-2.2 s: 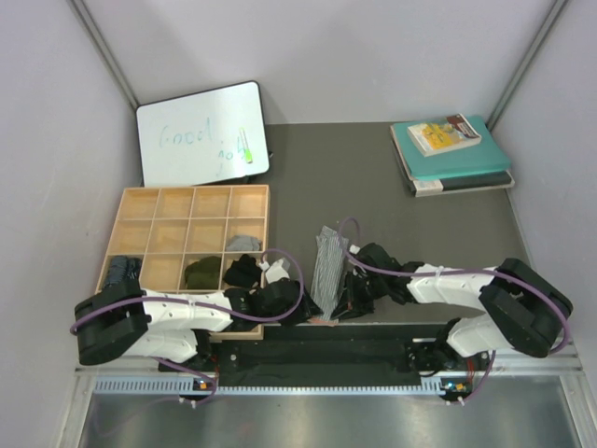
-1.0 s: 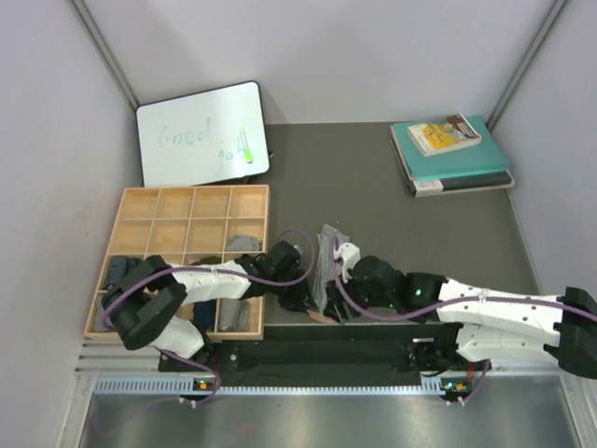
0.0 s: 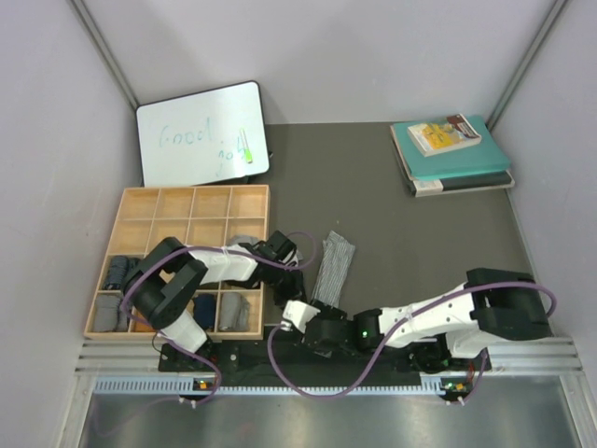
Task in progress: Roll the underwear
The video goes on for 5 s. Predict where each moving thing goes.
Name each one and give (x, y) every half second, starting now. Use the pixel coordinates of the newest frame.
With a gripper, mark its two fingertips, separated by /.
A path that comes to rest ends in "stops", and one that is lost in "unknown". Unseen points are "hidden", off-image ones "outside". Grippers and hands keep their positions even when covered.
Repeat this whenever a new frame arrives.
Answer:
grey striped underwear: (331, 274) (331, 274) (330, 273) (329, 271) (333, 267) (334, 267) (335, 266) (338, 263) stops
robot's left gripper: (309, 317)/(312, 316) (308, 317)/(311, 316) (297, 295)/(306, 289) (298, 272)/(311, 269) (306, 281)/(319, 282) (312, 293)/(324, 297) (317, 289)/(324, 291) (323, 287)/(326, 288) (327, 288)/(330, 288) (330, 290)/(332, 289) (327, 290)/(340, 287)
robot's right gripper: (314, 336)/(321, 315) (319, 318)/(319, 318) (318, 312)/(318, 311) (320, 306)/(320, 305) (326, 300)/(326, 300) (328, 297)/(328, 297) (328, 297)/(328, 297) (328, 278)/(339, 277) (340, 292)/(354, 292) (341, 288)/(353, 288) (350, 289)/(351, 289)

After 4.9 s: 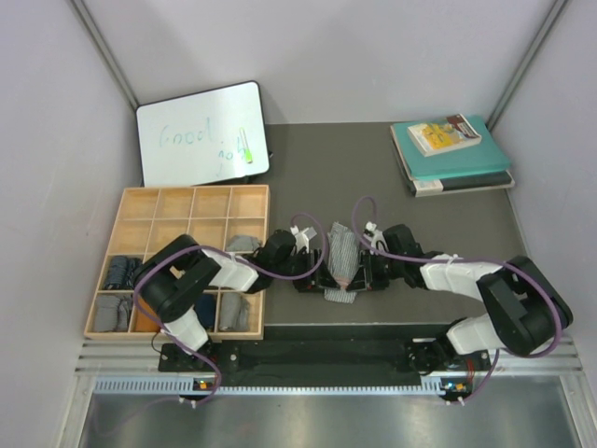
grey striped underwear: (342, 262) (341, 262) (340, 262) (336, 267) (333, 275) (332, 275) (331, 276) (330, 280) (330, 278) stops
robot's left gripper: (327, 290)/(339, 287) (326, 291)/(339, 288) (330, 290)/(332, 290) (328, 293)/(329, 293) (317, 310)/(318, 310) (314, 312)/(314, 312) (311, 311)/(313, 310) (296, 278)/(306, 274) (315, 268)/(324, 268) (322, 279)/(329, 279) (320, 282)/(327, 282)
robot's right gripper: (349, 289)/(350, 289) (348, 289)/(349, 289) (344, 290)/(345, 290) (332, 286)/(343, 280) (319, 316)/(329, 301) (318, 327)/(326, 312) (319, 313)/(319, 313) (324, 305)/(324, 305) (325, 298)/(325, 298) (329, 290)/(329, 290) (332, 287)/(332, 287)

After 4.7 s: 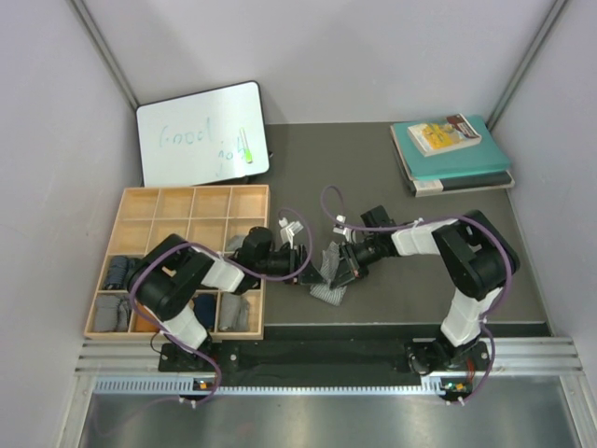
grey striped underwear: (331, 275) (330, 275) (330, 274) (330, 274) (330, 274) (330, 274) (330, 275) (329, 279) (324, 289) (321, 292) (319, 294)
robot's left gripper: (320, 282)/(327, 282) (323, 285)/(325, 285) (322, 284)/(322, 284) (323, 283)/(323, 283) (323, 283)/(323, 283) (308, 271)/(321, 268) (315, 282)/(328, 278) (325, 285)/(326, 285) (318, 300)/(319, 300) (314, 306)/(315, 305) (310, 306)/(316, 303)
robot's right gripper: (331, 287)/(331, 287) (332, 286)/(334, 286) (338, 273)/(353, 272) (338, 287)/(351, 288) (341, 290)/(344, 290) (344, 289)/(344, 289) (343, 290)/(343, 290) (343, 285)/(353, 286) (321, 307)/(335, 287) (320, 328)/(329, 307) (324, 313)/(324, 312)

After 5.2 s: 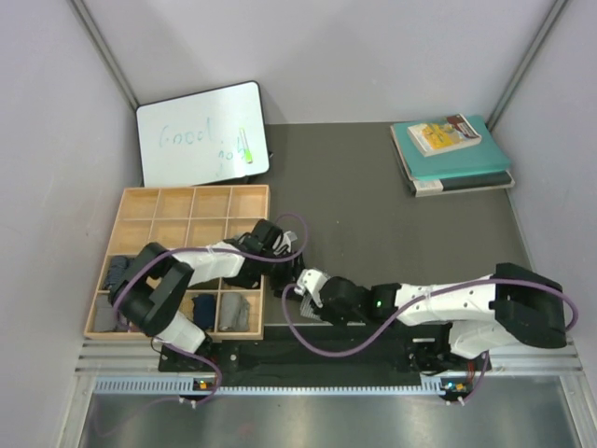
grey striped underwear: (317, 295) (319, 286) (323, 281) (324, 280) (325, 278) (326, 277) (326, 277) (325, 274) (316, 210) (280, 186) (259, 192)
robot's left gripper: (303, 299)/(315, 293) (302, 270)/(313, 269) (308, 275)/(317, 275) (313, 278)/(319, 277) (319, 269)/(319, 269) (318, 271)/(318, 271) (318, 271)/(318, 271) (304, 264)/(317, 261) (218, 208)/(244, 197) (192, 217)/(218, 202) (191, 215)/(217, 201)
robot's right gripper: (323, 312)/(324, 311) (325, 299)/(325, 298) (327, 287)/(327, 287) (330, 285)/(330, 285) (328, 277)/(337, 275) (335, 264)/(348, 263) (323, 275)/(332, 274) (327, 276)/(327, 276) (324, 207)/(325, 207) (280, 182)/(280, 182) (251, 193)/(252, 192)

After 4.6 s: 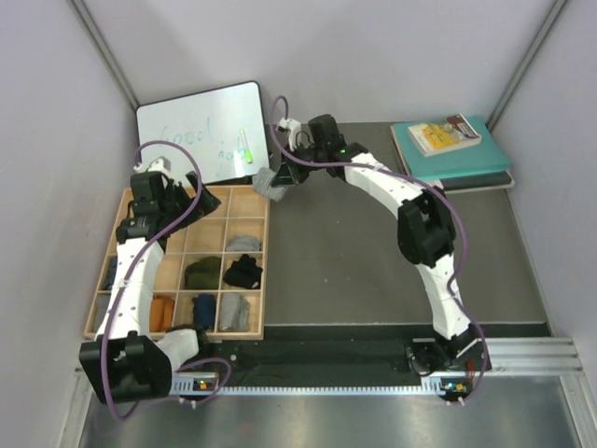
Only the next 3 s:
grey striped underwear: (271, 184) (256, 194) (250, 197) (249, 198) stops
robot's right gripper: (272, 184)/(273, 184) (251, 197)/(251, 196) (250, 197)/(251, 196) (245, 205)/(254, 192) (244, 208)/(257, 191) (281, 180)/(300, 169) (363, 216)/(391, 214)

